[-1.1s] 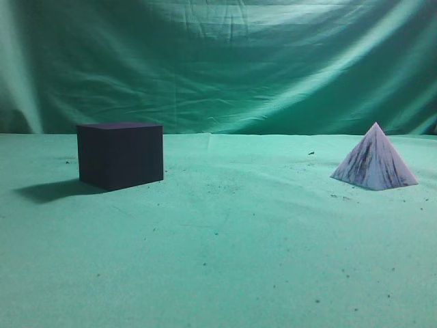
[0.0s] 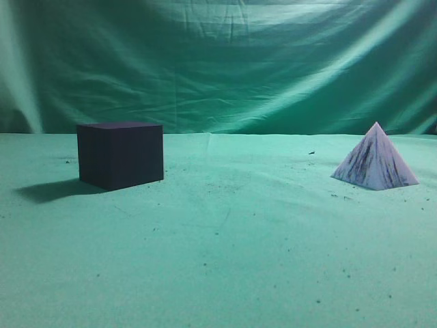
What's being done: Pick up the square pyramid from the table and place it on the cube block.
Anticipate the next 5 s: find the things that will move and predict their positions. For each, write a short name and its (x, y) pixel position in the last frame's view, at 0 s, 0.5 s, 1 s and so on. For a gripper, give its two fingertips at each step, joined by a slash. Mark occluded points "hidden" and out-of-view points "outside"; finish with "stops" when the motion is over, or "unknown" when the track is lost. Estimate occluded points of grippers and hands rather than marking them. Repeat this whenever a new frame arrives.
white marbled square pyramid: (375, 162) (375, 162) (375, 162) (375, 162) (375, 162) (374, 162) (366, 151) (332, 99) (214, 80) (119, 72) (114, 103)
black robot gripper: outside outside outside (390, 77)/(431, 73) (338, 141)/(407, 133) (343, 185)/(405, 174) (347, 174)/(394, 164) (314, 119)/(360, 110) (195, 101)/(243, 94) (99, 93)/(149, 88) (94, 124)/(143, 118)

